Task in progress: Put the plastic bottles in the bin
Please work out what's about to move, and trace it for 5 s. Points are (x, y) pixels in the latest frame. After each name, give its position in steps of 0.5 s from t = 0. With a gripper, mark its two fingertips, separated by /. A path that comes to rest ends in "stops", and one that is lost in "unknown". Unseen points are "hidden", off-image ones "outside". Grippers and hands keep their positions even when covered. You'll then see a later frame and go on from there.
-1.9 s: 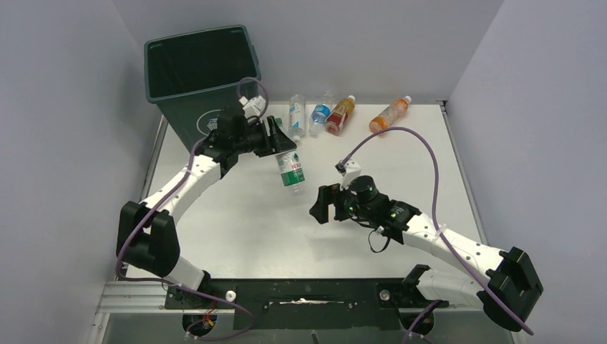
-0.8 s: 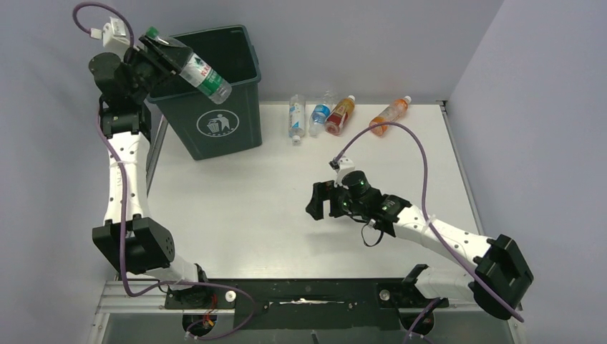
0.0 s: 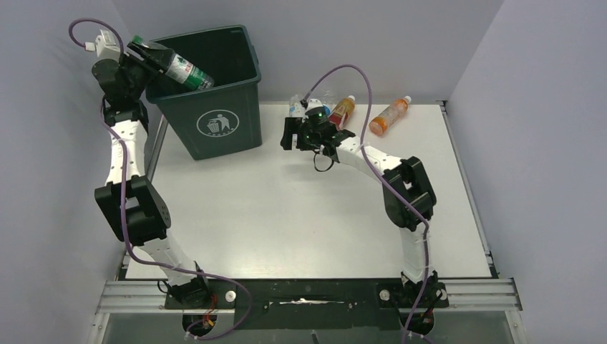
green-label clear bottle: (175, 65) (189, 77) (219, 82) stops
white-label clear bottle: (297, 118) (297, 118) (297, 118) (297, 118) (297, 118) (297, 119) (299, 123) (302, 119) (320, 115) (321, 117) (316, 120)
robot's left gripper: (162, 58)/(170, 50) (159, 60)/(174, 48) (157, 68)/(172, 54) (161, 83)/(177, 69) (161, 84)/(177, 71) (167, 87)/(183, 75) (195, 101)/(213, 92) (234, 116)/(248, 107) (283, 125)/(298, 119) (306, 128)/(321, 121) (308, 127)/(322, 121)
robot's right gripper: (283, 143)/(304, 142) (290, 137)/(310, 139) (290, 137)/(307, 140) (290, 133)/(304, 136) (291, 138)/(300, 141) (293, 140)/(299, 142) (300, 146)/(307, 147) (307, 153)/(314, 152) (325, 152)/(333, 151) (326, 157)/(333, 154) (321, 163)/(329, 159)

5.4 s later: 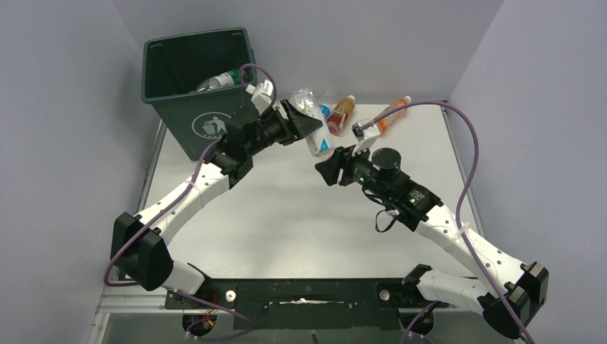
white-label clear bottle: (312, 124) (280, 100) (218, 58) (179, 50) (175, 54) (183, 62) (207, 78) (205, 83) stops
orange drink bottle: (390, 115) (390, 115) (390, 115) (390, 115) (390, 115) (390, 115) (390, 115) (389, 115) (385, 119) (373, 130) (357, 123)
robot's left gripper: (309, 126)/(320, 122) (276, 101)/(287, 97) (215, 61)/(227, 55) (171, 51)/(181, 43) (171, 58)/(182, 50) (166, 60)/(177, 51) (168, 70)/(184, 57) (161, 71)/(178, 57) (181, 83)/(198, 71) (230, 103)/(248, 96) (255, 119)/(272, 113)
robot's right gripper: (317, 165)/(331, 159) (312, 173)/(337, 164) (314, 183)/(339, 176) (317, 182)/(343, 178) (366, 129)/(390, 138) (380, 124)/(402, 136) (382, 117)/(402, 130) (375, 118)/(392, 132) (373, 125)/(384, 135) (362, 145)/(376, 152) (347, 141)/(363, 145)

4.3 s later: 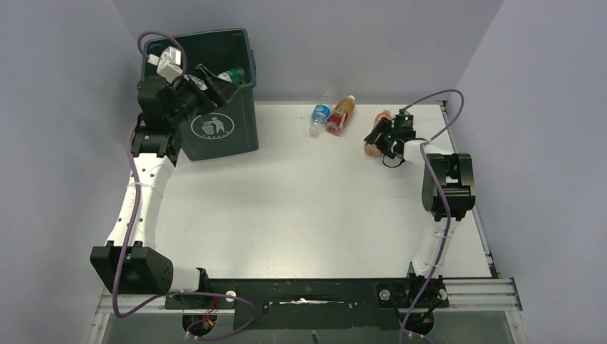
orange drink bottle: (378, 132) (362, 125) (346, 122) (333, 128) (319, 135) (305, 144) (300, 147) (298, 145) (285, 129) (245, 92) (201, 63)
robot's left gripper: (219, 93)/(237, 85) (247, 111)/(265, 105) (265, 126)/(281, 120) (275, 133)/(288, 127) (287, 137)/(298, 131) (295, 138)/(306, 133) (304, 141)/(313, 138) (305, 140)/(314, 137) (293, 125)/(304, 123) (242, 71)/(254, 67) (191, 46)/(200, 40)
robot's right gripper: (366, 141)/(379, 149) (353, 141)/(367, 146) (338, 146)/(354, 147) (327, 160)/(342, 157) (318, 166)/(333, 161) (307, 176)/(320, 169) (299, 180)/(313, 172) (299, 179)/(313, 172) (298, 178)/(320, 166) (303, 190)/(324, 178) (301, 193)/(322, 183)

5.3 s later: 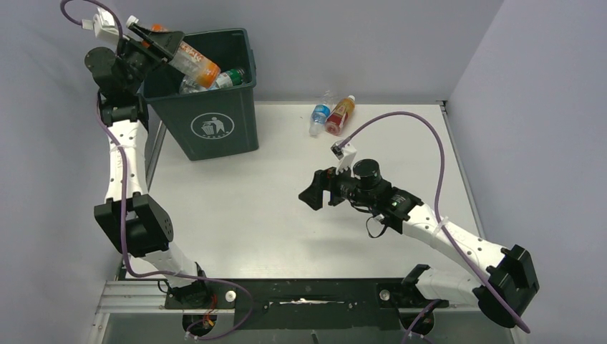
orange drink bottle: (180, 55) (182, 64) (191, 75) (195, 78) (203, 82) (211, 86) stops
robot's left gripper: (173, 39)/(181, 32) (173, 52)/(183, 44) (171, 69)/(187, 56) (159, 61)/(179, 49) (153, 61)/(174, 48) (145, 70)/(165, 55) (207, 96)/(228, 89) (246, 124)/(269, 121) (248, 127)/(271, 125) (250, 132)/(273, 129) (252, 135)/(274, 132)
robot's right gripper: (299, 196)/(320, 186) (296, 198)/(317, 189) (301, 192)/(323, 186) (305, 179)/(328, 177) (311, 170)/(334, 170) (331, 138)/(353, 142) (331, 126)/(352, 131) (330, 123)/(349, 132) (327, 117)/(343, 129) stops

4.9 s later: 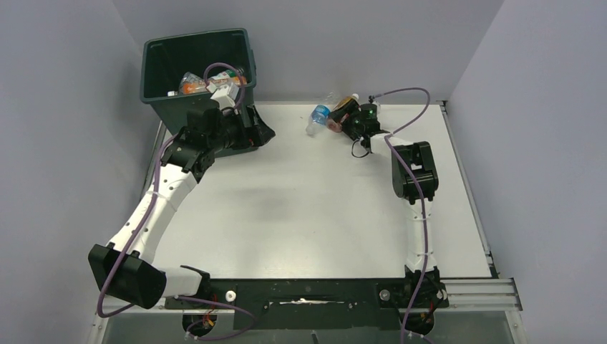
red-label amber bottle: (342, 113) (349, 128) (343, 155) (335, 178) (326, 176) (307, 165) (297, 163) (294, 164) (295, 161) (279, 138) (235, 87)
robot's left gripper: (252, 135)/(274, 132) (254, 135)/(276, 133) (264, 150)/(285, 149) (271, 156)/(290, 154) (279, 162)/(296, 159) (281, 164)/(297, 161) (283, 166)/(300, 162) (286, 166)/(300, 163) (288, 164)/(300, 161) (280, 145)/(294, 143) (230, 87)/(245, 83)
robot's right gripper: (331, 117)/(342, 128) (337, 130)/(349, 141) (329, 165)/(344, 173) (328, 191)/(345, 194) (320, 196)/(336, 195) (304, 189)/(319, 184) (295, 189)/(311, 181) (292, 191)/(308, 183) (292, 190)/(309, 181) (294, 188)/(315, 178) (297, 191)/(318, 181)

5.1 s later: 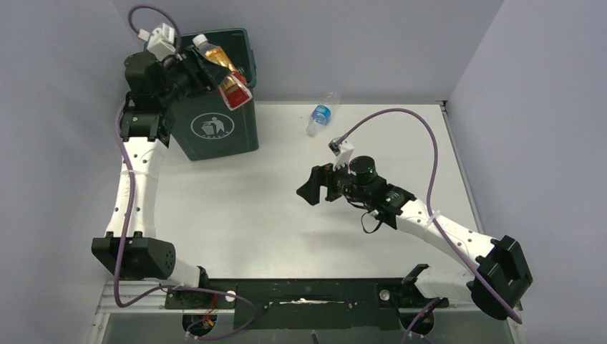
red-label amber bottle: (224, 73) (186, 52) (196, 53) (208, 58) (216, 63) stops
blue-label clear bottle: (322, 114) (322, 114) (322, 114) (322, 114) (322, 114) (322, 114) (322, 114) (323, 112) (326, 114) (323, 131) (308, 150)
robot's left gripper: (212, 74)/(227, 69) (175, 55)/(188, 47) (174, 52)/(188, 43) (165, 47)/(185, 36) (168, 58)/(189, 48) (206, 96)/(227, 89) (209, 105)/(229, 99) (212, 112)/(231, 105) (214, 118)/(234, 111) (231, 122)/(250, 118) (250, 140)/(269, 136)
robot's right gripper: (297, 191)/(318, 182) (299, 192)/(320, 183) (299, 192)/(321, 183) (303, 185)/(326, 180) (309, 151)/(333, 151) (302, 141)/(324, 146) (302, 131)/(319, 141) (305, 126)/(316, 136) (310, 131)/(315, 136) (318, 156)/(324, 160) (315, 187)/(322, 187)

